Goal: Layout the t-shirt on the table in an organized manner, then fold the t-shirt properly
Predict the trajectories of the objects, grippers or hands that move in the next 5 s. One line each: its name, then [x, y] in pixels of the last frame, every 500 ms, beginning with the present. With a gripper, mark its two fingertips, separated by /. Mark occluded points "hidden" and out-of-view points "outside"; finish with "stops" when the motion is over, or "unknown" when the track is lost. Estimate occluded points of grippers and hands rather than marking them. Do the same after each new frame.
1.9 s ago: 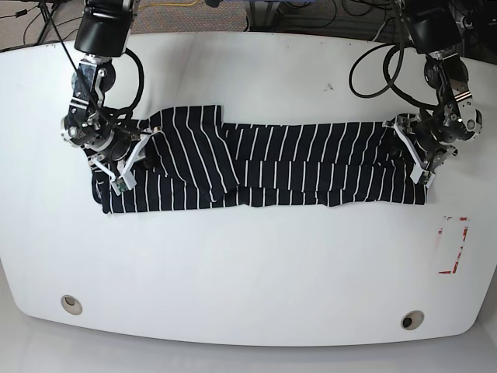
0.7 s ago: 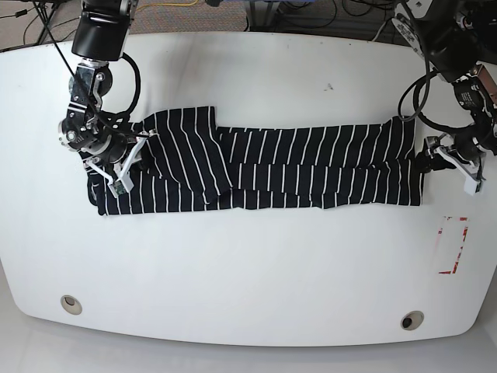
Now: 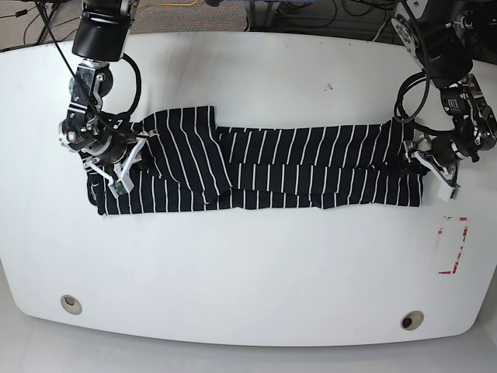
navy striped t-shirt: [251, 165] [251, 164] [242, 165] [221, 166] [209, 166] stops
robot's left gripper: [411, 174]/[391, 175] [389, 171]/[386, 171] [387, 191]/[384, 189] [315, 185]/[312, 182] [279, 185]/[276, 183] [264, 196]/[261, 193] [257, 201]/[238, 187] [271, 229]/[250, 213] [314, 202]/[294, 189] [312, 175]/[294, 163] [323, 215]/[303, 199]

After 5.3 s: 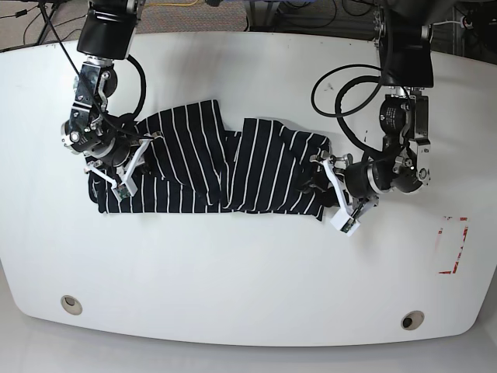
robot's left gripper: [318, 206]/[299, 193] [318, 194]/[304, 188] [317, 209]/[301, 200] [293, 237]/[266, 222] [255, 225]/[231, 206] [244, 209]/[237, 203] [249, 222]/[246, 221] [252, 246]/[249, 245] [247, 240]/[239, 236] [253, 264]/[234, 255] [313, 218]/[304, 216]
robot's right gripper: [148, 172]/[142, 174] [151, 186]/[145, 189] [148, 193]/[142, 196] [148, 191]/[142, 194] stops

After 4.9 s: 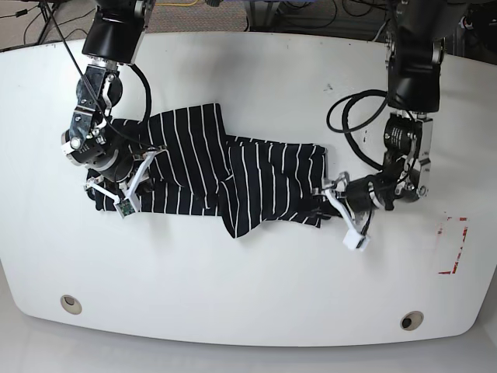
robot's left gripper: [313, 223]/[299, 221] [312, 209]/[305, 208] [314, 200]/[308, 199] [322, 196]/[315, 194] [342, 195]/[336, 194] [345, 195]/[338, 193] [341, 195]/[334, 193] [317, 191]/[310, 188] [310, 217]/[303, 212] [283, 215]/[270, 208] [226, 222]/[213, 213]
robot's right gripper: [151, 190]/[145, 193] [152, 190]/[145, 193] [150, 199]/[143, 202] [110, 204]/[70, 205] [98, 192]/[69, 182] [102, 174]/[79, 161] [129, 183]/[107, 171] [136, 184]/[119, 175] [132, 174]/[129, 173] stops

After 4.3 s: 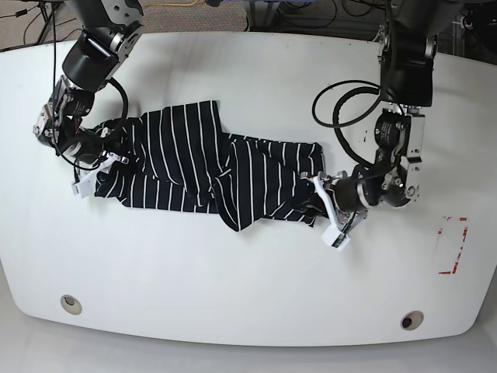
navy striped t-shirt: [203, 168] [203, 167] [203, 167] [203, 166] [202, 166] [200, 167] [197, 169] [196, 170] [196, 170] [196, 170] [190, 173]
robot's left gripper: [299, 215]/[292, 211] [248, 221]/[235, 212] [212, 228]/[198, 220] [242, 261]/[228, 250] [281, 212]/[272, 205] [242, 202]/[233, 195] [224, 224]/[214, 216] [255, 239]/[245, 232] [288, 215]/[278, 209] [291, 207]/[282, 203] [292, 206]/[283, 203]
robot's right gripper: [132, 174]/[129, 172] [130, 173]/[127, 172] [130, 174]/[127, 172] [129, 174]/[126, 173] [129, 174]/[126, 173] [129, 174]/[126, 173] [126, 176]/[123, 175] [124, 177]/[120, 176] [123, 177]/[120, 176] [123, 177]/[120, 176] [116, 181]/[113, 181]

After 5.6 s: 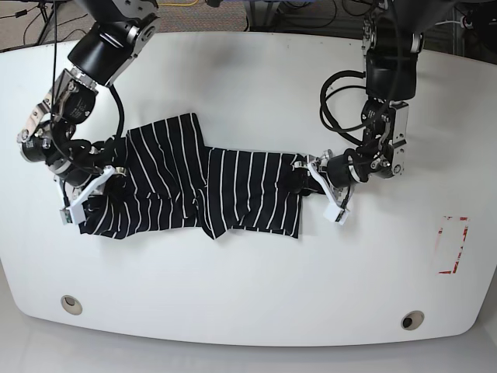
navy striped t-shirt: [188, 184] [209, 190] [219, 195] [228, 198] [239, 199] [248, 199] [252, 202] [253, 200] [253, 201] [253, 199] [249, 198]
robot's left gripper: [300, 189]/[291, 187] [295, 176]/[286, 173] [290, 171]/[281, 167] [289, 170]/[280, 167] [290, 170]/[280, 167] [290, 170]/[280, 167] [290, 170]/[280, 167] [289, 179]/[276, 173] [310, 204]/[289, 192] [402, 222]/[380, 212] [291, 231]/[278, 221]
robot's right gripper: [120, 202]/[116, 202] [163, 216]/[159, 217] [184, 224]/[179, 224] [214, 235]/[209, 236] [241, 233]/[236, 235] [275, 212]/[261, 221] [279, 205]/[255, 223] [264, 203]/[243, 220] [250, 203]/[230, 220] [242, 204]/[221, 220] [232, 241]/[218, 251]

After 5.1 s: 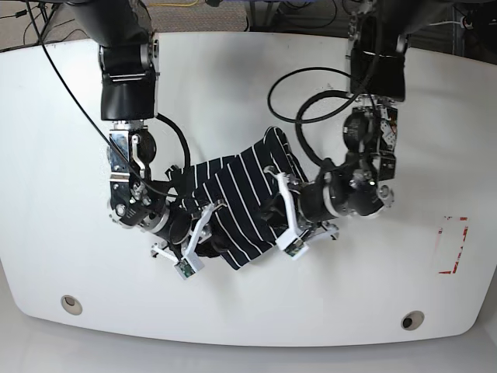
navy striped t-shirt: [248, 198] [245, 197] [242, 195] [224, 184] [217, 178] [220, 176] [225, 179] [231, 190] [256, 192] stops
robot's left gripper: [270, 226]/[262, 219] [246, 178]/[239, 172] [272, 182]/[265, 176] [276, 216]/[269, 210] [270, 241]/[263, 234] [232, 179]/[225, 172] [231, 164]/[225, 158] [277, 192]/[270, 187] [299, 200]/[292, 195] [293, 242]/[284, 236] [219, 220]/[209, 210]
robot's right gripper: [227, 251]/[218, 256] [227, 248]/[222, 250] [205, 213]/[200, 215] [180, 170]/[175, 172] [171, 203]/[165, 205] [171, 208]/[165, 210] [173, 177]/[168, 178] [208, 167]/[202, 169] [204, 175]/[199, 178] [186, 187]/[180, 190] [172, 190]/[166, 193]

